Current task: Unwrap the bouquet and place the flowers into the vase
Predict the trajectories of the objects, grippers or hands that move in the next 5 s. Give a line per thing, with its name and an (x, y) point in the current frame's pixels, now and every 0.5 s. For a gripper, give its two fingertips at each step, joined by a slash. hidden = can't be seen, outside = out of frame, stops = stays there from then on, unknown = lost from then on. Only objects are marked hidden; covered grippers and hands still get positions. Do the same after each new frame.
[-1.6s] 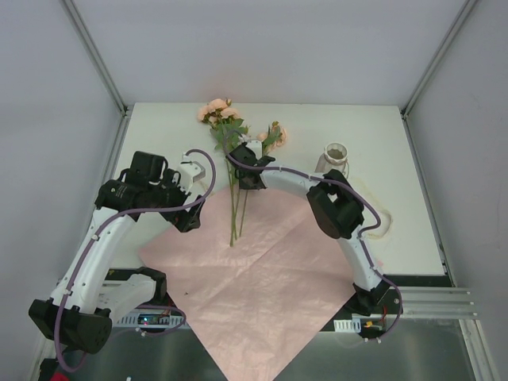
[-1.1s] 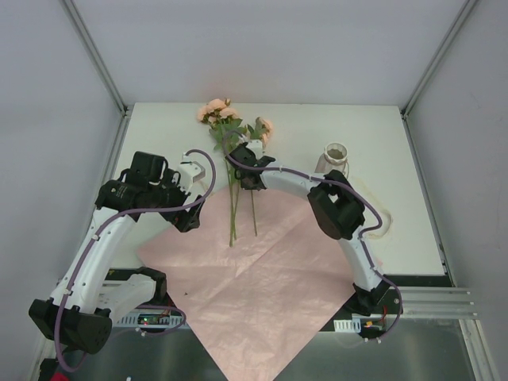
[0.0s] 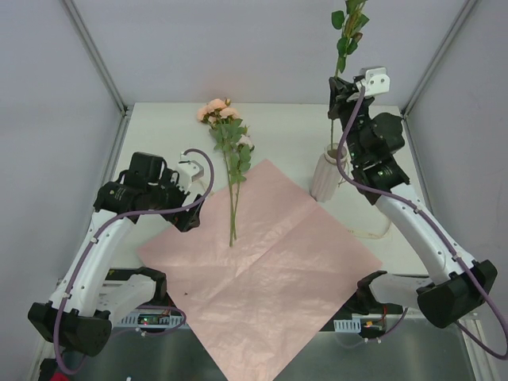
peach rose stem with yellow-green bud: (344, 43) (355, 48) (366, 64) (371, 95) (364, 114) stops
pale pink rose stem: (240, 171) (240, 171) (240, 171) (240, 171) (240, 171) (240, 171) (240, 171) (240, 171) (240, 171) (240, 170) (247, 144)
robot's left gripper: (179, 203)/(200, 223) (180, 204)/(200, 222) (180, 203)/(201, 221) (180, 200)/(201, 219) (180, 198)/(201, 217) (176, 193)/(198, 212) stops
robot's right gripper: (334, 77)/(334, 77) (340, 89)/(341, 89) (340, 107)/(340, 107) (331, 128)/(345, 126) (323, 158)/(340, 153) (248, 175)/(275, 165) (235, 188)/(251, 183) (235, 184)/(248, 180) (239, 186)/(248, 183) (240, 184)/(243, 183) (250, 177)/(251, 177)

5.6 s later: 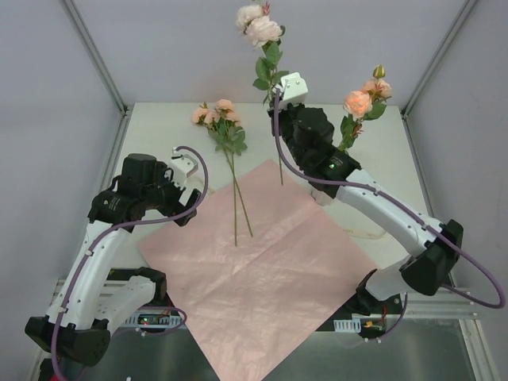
pale pink rose stem: (268, 65) (335, 44) (340, 54) (343, 63) (318, 101) (324, 121) (328, 124) stops
robot's left gripper: (173, 192)/(196, 212) (173, 192)/(196, 211) (173, 191)/(196, 210) (173, 191)/(196, 210) (173, 191)/(196, 210) (172, 191)/(196, 210) (171, 188)/(196, 206) (167, 187)/(192, 205) (167, 184)/(193, 199) stops
robot's right gripper: (273, 102)/(273, 102) (332, 69)/(333, 69) (340, 83)/(341, 83) (337, 99)/(341, 99) (334, 118)/(349, 115) (319, 135)/(340, 130) (226, 171)/(252, 151) (227, 173)/(241, 165) (230, 168)/(240, 165) (234, 166)/(242, 165) (233, 164)/(238, 163)

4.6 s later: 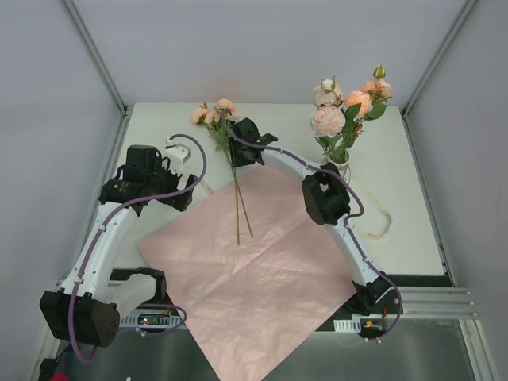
long peach rose stem: (233, 151) (233, 151) (234, 151) (234, 145) (228, 117) (260, 159) (260, 192) (258, 200) (257, 200) (250, 183) (240, 77)
robot's left gripper: (165, 185)/(191, 199) (165, 185)/(190, 199) (164, 184)/(189, 199) (163, 183)/(188, 198) (161, 183)/(187, 197) (159, 182)/(186, 196) (157, 183)/(185, 198) (157, 185)/(185, 200) (157, 185)/(184, 200) (157, 185)/(184, 199) (153, 180)/(182, 194)
robot's right gripper: (234, 164)/(240, 163) (235, 164)/(237, 164) (236, 168)/(237, 168) (239, 160)/(239, 160) (238, 124)/(239, 124) (273, 175)/(273, 175) (265, 201)/(266, 201) (258, 207)/(270, 201) (262, 210)/(268, 207) (261, 204)/(261, 203) (249, 110)/(249, 110)

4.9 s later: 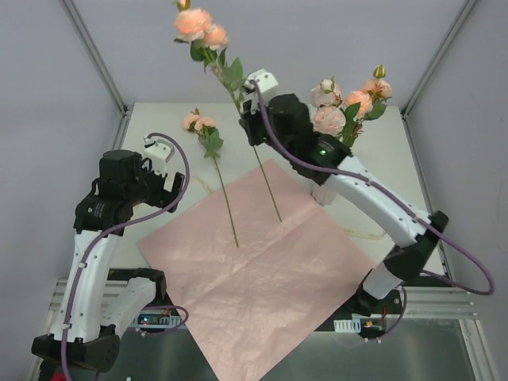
long peach rose stem: (225, 83) (336, 36) (364, 40) (392, 44) (407, 54) (363, 92) (352, 78) (354, 75) stops
robot's left gripper: (153, 179)/(182, 194) (154, 180)/(182, 194) (156, 179)/(184, 193) (156, 178)/(184, 192) (156, 178)/(184, 192) (156, 178)/(184, 192) (156, 177)/(184, 191) (147, 165)/(178, 177) (127, 168)/(159, 174) (135, 169)/(165, 177) (137, 170)/(166, 178)
robot's right gripper: (243, 120)/(243, 119) (321, 79)/(322, 79) (376, 82)/(377, 82) (386, 74)/(386, 74) (383, 78)/(384, 78) (347, 110)/(364, 112) (300, 121)/(324, 117) (207, 170)/(225, 156) (207, 185)/(222, 174) (215, 180)/(228, 172) (218, 181)/(227, 176)

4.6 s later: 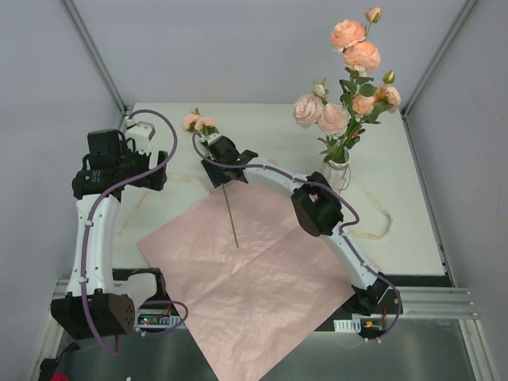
long peach rose stem: (212, 156) (213, 157) (214, 158) (224, 113) (264, 50) (341, 41) (397, 44) (406, 45) (400, 55) (390, 74) (391, 90)
robot's left gripper: (136, 169)/(165, 177) (137, 170)/(166, 178) (137, 171)/(167, 179) (140, 160)/(170, 170) (148, 176)/(176, 186) (149, 179)/(176, 189) (152, 176)/(178, 187) (151, 171)/(177, 183) stops
robot's right gripper: (215, 181)/(228, 174) (218, 180)/(226, 176) (225, 177)/(225, 177) (234, 130)/(235, 130) (264, 87)/(264, 86) (350, 83)/(350, 83) (381, 77)/(381, 77) (388, 77)/(388, 77) (379, 86)/(379, 86) (368, 105)/(385, 105) (339, 132)/(373, 128)

